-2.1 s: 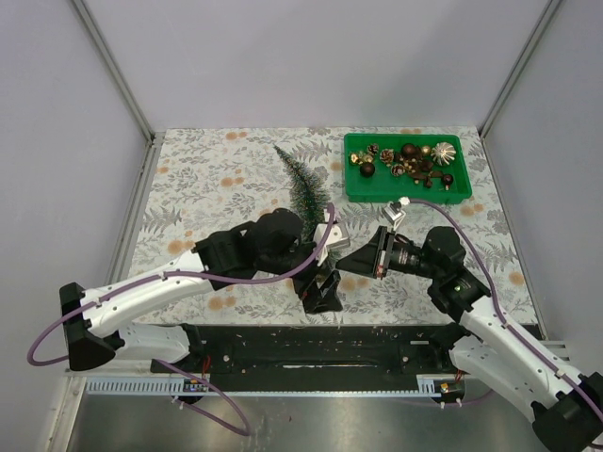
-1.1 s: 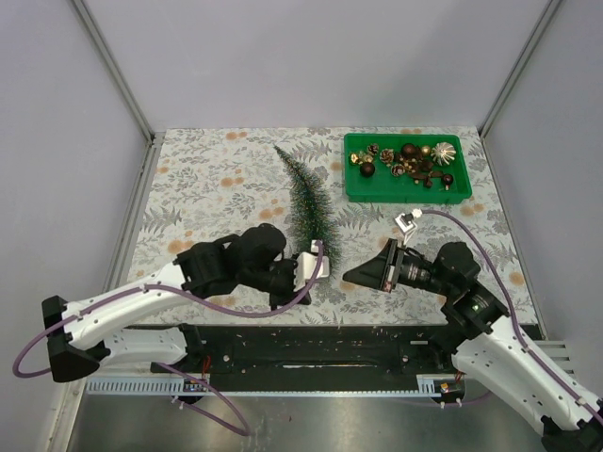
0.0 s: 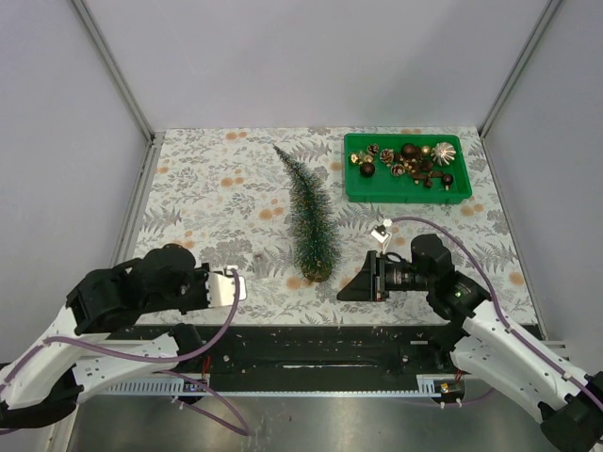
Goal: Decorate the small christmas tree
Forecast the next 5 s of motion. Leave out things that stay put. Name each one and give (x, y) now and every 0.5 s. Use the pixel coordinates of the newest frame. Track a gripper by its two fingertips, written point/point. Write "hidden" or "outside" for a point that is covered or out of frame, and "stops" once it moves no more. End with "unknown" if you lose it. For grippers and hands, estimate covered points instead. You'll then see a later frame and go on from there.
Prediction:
thin wire string lights: (292, 266) (290, 263) (291, 257) (293, 245) (297, 234) (303, 224) (308, 219) (314, 217) stops
robot's left gripper: (218, 287)/(218, 287) (200, 260)/(200, 260) (188, 258)/(188, 258) (180, 231)/(180, 231) (213, 183)/(213, 183) (253, 173)/(253, 173) (279, 161)/(279, 161) (307, 157)/(307, 157) (308, 158)/(308, 158) (313, 155)/(313, 155) (313, 157)/(314, 157)
robot's right gripper: (337, 296)/(341, 296) (335, 283)/(339, 281) (341, 273)/(350, 267) (340, 245)/(353, 240) (355, 210)/(370, 206) (375, 153)/(383, 157) (324, 158)/(330, 160) (316, 174)/(323, 175) (328, 163)/(341, 162) (317, 165)/(324, 165) (314, 166)/(315, 166)

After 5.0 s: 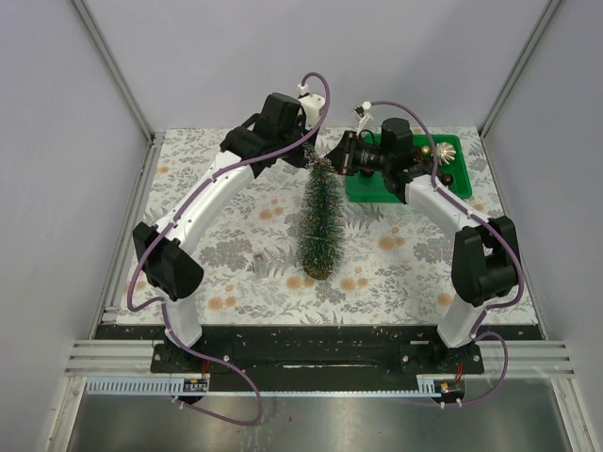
small green christmas tree: (321, 218) (321, 221) (308, 228) (298, 230) (299, 229) (302, 229) (305, 228) (304, 227) stops
thin wire string lights: (316, 217) (317, 219) (311, 225) (307, 230) (307, 231) (307, 232) (308, 235) stops
robot's left gripper: (313, 157)/(314, 158) (289, 142)/(316, 156) (248, 138)/(280, 153) (222, 144)/(257, 157) (205, 99)/(245, 125) (313, 155)/(332, 192) (325, 166)/(344, 199) (313, 236)/(320, 275) (305, 239)/(311, 279) (275, 270)/(279, 306) (281, 276)/(289, 309)
robot's right gripper: (314, 166)/(314, 166) (323, 162)/(323, 162) (343, 170)/(343, 170) (367, 186)/(367, 186) (369, 198)/(369, 198) (356, 209)/(357, 208) (358, 228)/(360, 224) (355, 239)/(359, 233) (359, 215)/(370, 213) (357, 215)/(371, 213) (365, 217)/(378, 216)

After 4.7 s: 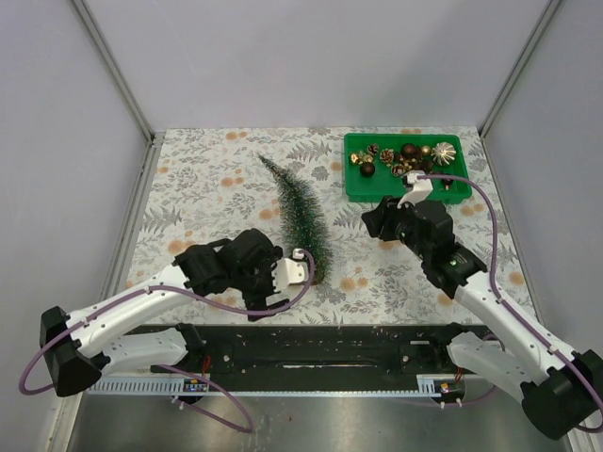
small green christmas tree: (302, 224) (302, 224) (302, 224) (302, 224) (302, 224) (302, 224) (304, 227) (304, 242) (296, 247) stops
thin wire string lights: (305, 237) (305, 238) (305, 240) (304, 239) (302, 237) (301, 233) (302, 231) (304, 238) (296, 240) stops
robot's left gripper: (270, 279)/(274, 314) (287, 283)/(294, 315) (291, 306)/(291, 315) (266, 286)/(266, 286) (217, 269)/(217, 269) (213, 217)/(213, 217) (235, 192)/(235, 192) (260, 193)/(260, 193) (262, 180)/(262, 180) (267, 177)/(267, 177) (272, 172)/(272, 172)
robot's right gripper: (363, 215)/(376, 214) (366, 218)/(379, 217) (368, 219)/(380, 217) (372, 210)/(384, 208) (365, 206)/(377, 204) (362, 200)/(374, 198) (366, 190)/(377, 190) (343, 184)/(353, 185) (303, 162)/(307, 161) (281, 175)/(282, 171) (274, 188)/(275, 187)

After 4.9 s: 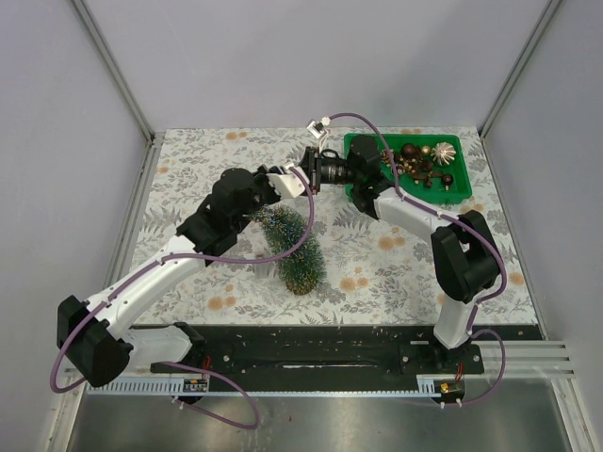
small green christmas tree: (292, 247) (290, 248) (287, 237) (291, 230) stops
robot's left gripper: (272, 172)/(272, 172) (260, 151)/(281, 178) (202, 128)/(238, 157) (204, 150)/(238, 183) (222, 157)/(251, 194) (268, 157)/(286, 200) (292, 217)/(300, 252) (302, 213)/(313, 242) (317, 200)/(329, 218) (317, 207)/(328, 223) (327, 220)/(336, 235)
robot's right gripper: (274, 189)/(275, 187) (285, 183)/(285, 183) (324, 173)/(324, 173) (355, 188)/(355, 188) (337, 206)/(337, 206) (305, 233)/(305, 233) (301, 239)/(301, 239) (314, 235)/(314, 235) (318, 234)/(318, 234) stops

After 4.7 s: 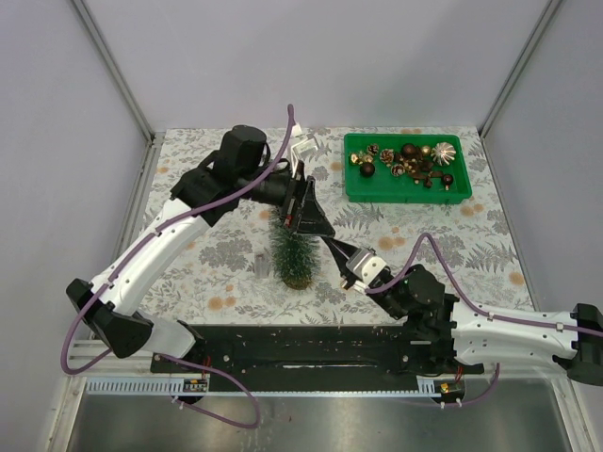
robot's left gripper: (325, 215)/(335, 231) (332, 216)/(340, 230) (336, 222)/(340, 235) (338, 224)/(339, 228) (331, 216)/(331, 219) (284, 232)/(284, 235) (270, 238)/(270, 239) (253, 228)/(253, 228) (242, 222)/(242, 222) stops
robot's right gripper: (320, 233)/(320, 233) (314, 236)/(314, 236) (313, 236)/(313, 236) (314, 235)/(314, 235) (314, 237)/(314, 237) (307, 236)/(307, 236) (300, 239)/(304, 234) (298, 256)/(316, 229) (314, 248)/(333, 223) (345, 231)/(376, 212) (382, 204)/(419, 189)

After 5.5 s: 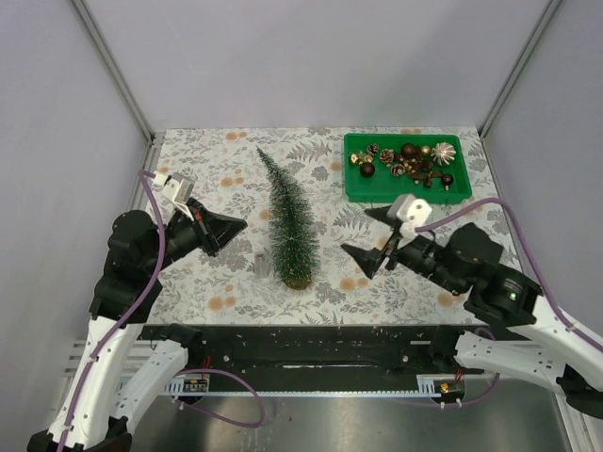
robot's left gripper: (246, 221)/(246, 221) (247, 222)/(247, 222) (247, 223)/(247, 223) (246, 221)/(246, 221) (241, 215)/(241, 215) (222, 202)/(228, 203) (216, 205)/(231, 207) (232, 202)/(244, 207) (235, 203)/(246, 210) (240, 215)/(250, 223) (251, 246)/(256, 256)
robot's right gripper: (342, 243)/(365, 210) (325, 252)/(338, 224) (335, 218)/(335, 218) (304, 137)/(304, 137) (275, 113)/(275, 113) (275, 125)/(275, 125) (331, 150)/(331, 150) (361, 144)/(361, 144) (358, 207)/(358, 207) (330, 275)/(330, 275) (275, 274)/(275, 274)

